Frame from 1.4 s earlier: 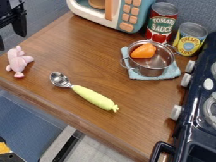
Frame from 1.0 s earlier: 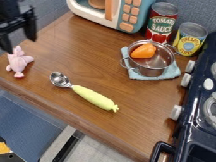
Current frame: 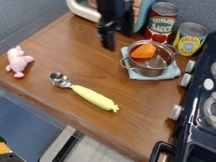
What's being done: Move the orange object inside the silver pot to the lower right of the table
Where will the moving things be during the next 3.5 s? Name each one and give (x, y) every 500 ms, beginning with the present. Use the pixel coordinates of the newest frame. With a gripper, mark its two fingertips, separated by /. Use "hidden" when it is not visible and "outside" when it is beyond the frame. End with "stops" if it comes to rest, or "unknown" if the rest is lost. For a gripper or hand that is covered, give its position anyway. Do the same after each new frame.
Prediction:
orange toy carrot: (144, 51) (144, 51) (142, 52) (139, 53) (139, 46) (139, 42) (137, 85) (137, 115)
silver pot: (151, 59) (151, 59) (151, 59) (145, 57) stops
black robot gripper: (111, 51)/(129, 36) (137, 55)/(151, 41) (140, 62)/(155, 50) (140, 65)/(153, 54) (142, 60)/(154, 51) (141, 58)/(156, 48) (138, 106)/(156, 94) (135, 137)/(154, 127)

